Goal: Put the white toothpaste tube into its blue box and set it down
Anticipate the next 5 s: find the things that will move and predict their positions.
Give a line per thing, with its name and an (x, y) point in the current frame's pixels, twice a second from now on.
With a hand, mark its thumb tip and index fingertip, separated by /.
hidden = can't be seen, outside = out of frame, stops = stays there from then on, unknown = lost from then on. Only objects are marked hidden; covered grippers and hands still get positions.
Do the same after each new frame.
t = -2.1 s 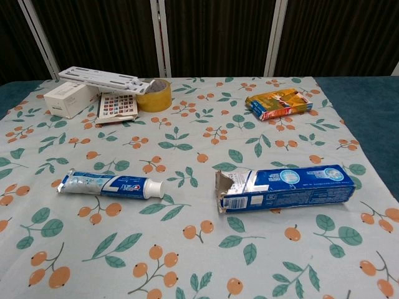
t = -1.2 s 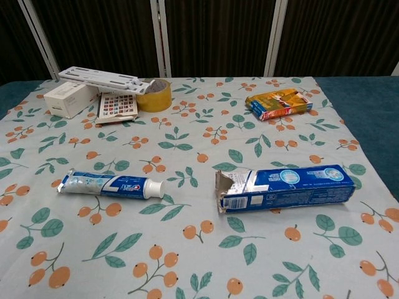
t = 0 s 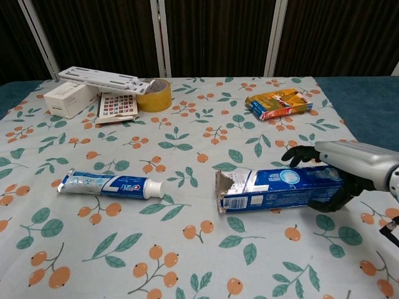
white and blue toothpaste tube: (111, 185) (111, 185) (111, 185) (111, 185) (111, 185) (105, 170) (95, 139) (108, 54) (150, 32) (195, 35) (233, 40)
blue toothpaste box: (286, 189) (286, 192) (325, 152) (348, 130) (357, 117) (360, 112) (363, 110) (343, 112) (332, 110) (331, 108) (334, 92)
left robot hand: outside outside outside (9, 173)/(46, 124) (64, 188)/(93, 152) (85, 179)/(102, 152) (80, 146)/(87, 126) (90, 61)/(98, 37) (131, 38)/(138, 11) (176, 41)/(183, 14) (209, 43)/(221, 17)
right robot hand: (309, 203)/(283, 159) (298, 207)/(287, 171) (346, 173)/(336, 130) (377, 157)/(369, 110) (386, 146)/(380, 99) (388, 140)/(383, 94) (390, 138)/(385, 92) (371, 141)/(365, 91) (358, 139)/(353, 87) (355, 136)/(352, 84) (358, 121)/(363, 70)

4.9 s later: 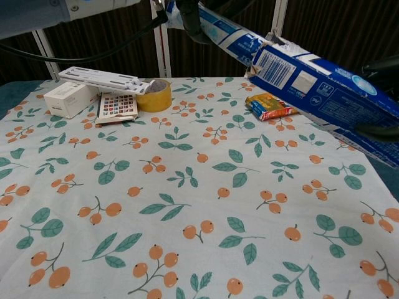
blue toothpaste box: (330, 100) (348, 62) (383, 16) (378, 11) hidden hidden hidden hidden hidden hidden (344, 104)
right robot hand: (356, 128)/(358, 78) (366, 92)/(379, 39) outside outside outside outside outside outside outside outside (372, 101)/(366, 85)

